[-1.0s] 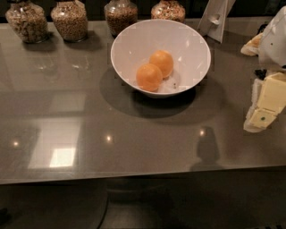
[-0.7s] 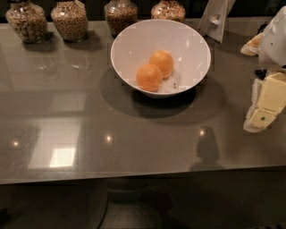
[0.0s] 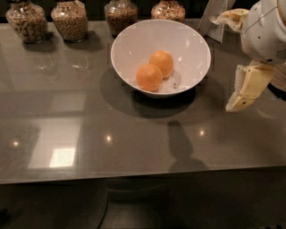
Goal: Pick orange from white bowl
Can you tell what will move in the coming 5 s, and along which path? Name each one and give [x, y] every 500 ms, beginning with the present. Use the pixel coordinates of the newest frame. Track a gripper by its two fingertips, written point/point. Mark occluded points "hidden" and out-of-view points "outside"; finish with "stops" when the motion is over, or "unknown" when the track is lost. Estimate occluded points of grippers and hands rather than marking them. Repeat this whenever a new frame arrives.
robot gripper: [213, 21]/[227, 110] [192, 2]/[216, 94] [191, 1]/[216, 90] [181, 0]/[209, 82] [156, 0]/[195, 68] [139, 4]/[182, 64] [128, 17]/[168, 59] [129, 31]/[166, 66] [131, 42]/[167, 72] [133, 50]/[167, 79] [133, 55]/[164, 81]

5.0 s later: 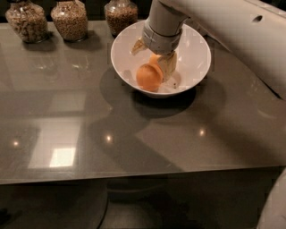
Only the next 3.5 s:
robot gripper: [133, 55]/[164, 81] [132, 58]/[163, 84] [135, 63]/[166, 88] [139, 66]/[168, 91] [137, 66]/[166, 90] [136, 67]/[164, 89] [135, 69]/[161, 90] [137, 70]/[160, 89]

